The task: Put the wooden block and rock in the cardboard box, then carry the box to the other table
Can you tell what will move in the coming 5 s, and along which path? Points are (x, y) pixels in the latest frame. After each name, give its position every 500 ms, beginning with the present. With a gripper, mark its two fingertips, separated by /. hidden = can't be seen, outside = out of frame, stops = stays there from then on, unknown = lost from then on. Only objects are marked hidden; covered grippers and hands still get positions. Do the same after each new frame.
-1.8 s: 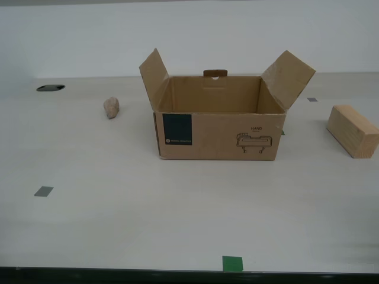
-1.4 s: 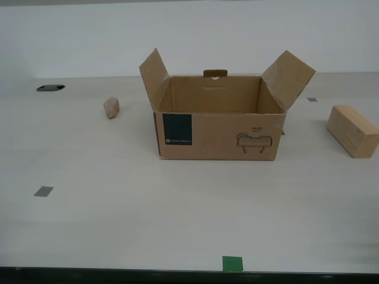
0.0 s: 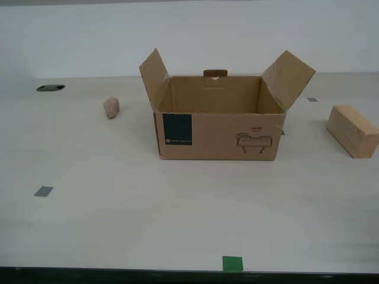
left gripper: outside outside outside outside outside (31, 4)/(71, 0) (55, 28)/(92, 22) (71, 50)/(105, 46) (76, 63)/(109, 59) (74, 63)/(107, 61) (74, 63)/(107, 62)
right gripper: outside outside outside outside outside outside outside outside outside (377, 18)/(378, 18) (365, 40)/(378, 40)

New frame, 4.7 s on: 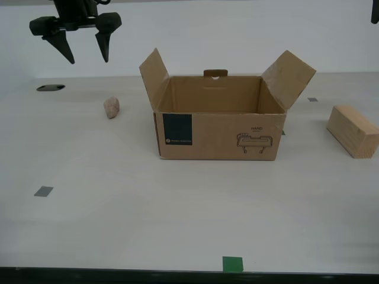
left gripper: (73, 63)/(107, 62) (74, 63)/(107, 62) (73, 64)/(107, 63) (73, 64)/(107, 63) (73, 64)/(107, 63) (80, 58)/(112, 57) (90, 80)/(119, 80) (94, 88)/(123, 87) (98, 92)/(126, 91) (101, 109)/(129, 108) (101, 111)/(129, 110)
right gripper: (374, 23)/(378, 23) (358, 52)/(378, 52) (340, 82)/(378, 81) (343, 105)/(378, 103) (334, 122)/(372, 120) (332, 140)/(372, 137) stops

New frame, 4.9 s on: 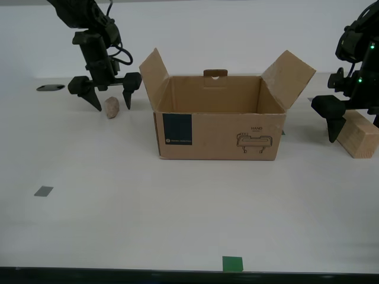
small pinkish-brown rock: (111, 108) (111, 108) (111, 108) (111, 108) (111, 108) (111, 108) (111, 108) (110, 108) (110, 106) (108, 87) (101, 58)
light wooden block: (353, 131) (353, 131) (353, 131) (353, 131) (353, 131) (353, 131) (351, 131) (350, 131) (350, 130) (353, 115) (361, 77)
left gripper: (101, 111)/(129, 109) (100, 111)/(129, 110) (100, 111)/(129, 110) (100, 111)/(129, 109) (100, 113)/(129, 111) (101, 114)/(124, 113) (105, 113)/(120, 113) (106, 113)/(119, 113) (106, 110)/(118, 111) (104, 91)/(117, 92) (97, 61)/(111, 63)
right gripper: (332, 142)/(371, 138) (332, 142)/(371, 138) (331, 142)/(371, 138) (331, 142)/(371, 138) (333, 142)/(369, 138) (336, 142)/(366, 138) (340, 142)/(362, 139) (341, 142)/(361, 139) (341, 141)/(361, 138) (343, 125)/(364, 122) (351, 87)/(372, 85)

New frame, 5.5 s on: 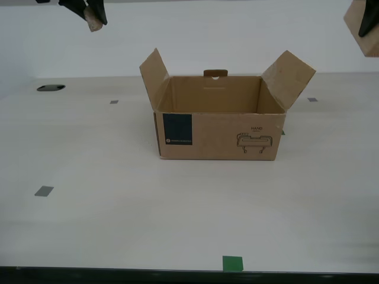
small pinkish-brown rock: (93, 18) (96, 1) hidden hidden hidden (192, 37) (193, 39) (193, 42) (193, 44) (193, 47) (194, 49)
light wooden block: (371, 28) (359, 1) (326, 0) hidden hidden (252, 5) (249, 15) (245, 30) (243, 36) stops
left gripper: (88, 21)/(106, 24) (90, 1)/(109, 2) outside outside outside (201, 37)/(206, 41) (202, 38)/(206, 42) (202, 40)/(207, 45) (202, 43)/(207, 47) (202, 46)/(206, 50) (201, 49)/(206, 53)
right gripper: (361, 36)/(378, 34) outside outside outside outside (239, 9)/(244, 4) (237, 22)/(242, 16) (233, 43)/(237, 37) (232, 52)/(235, 45) stops

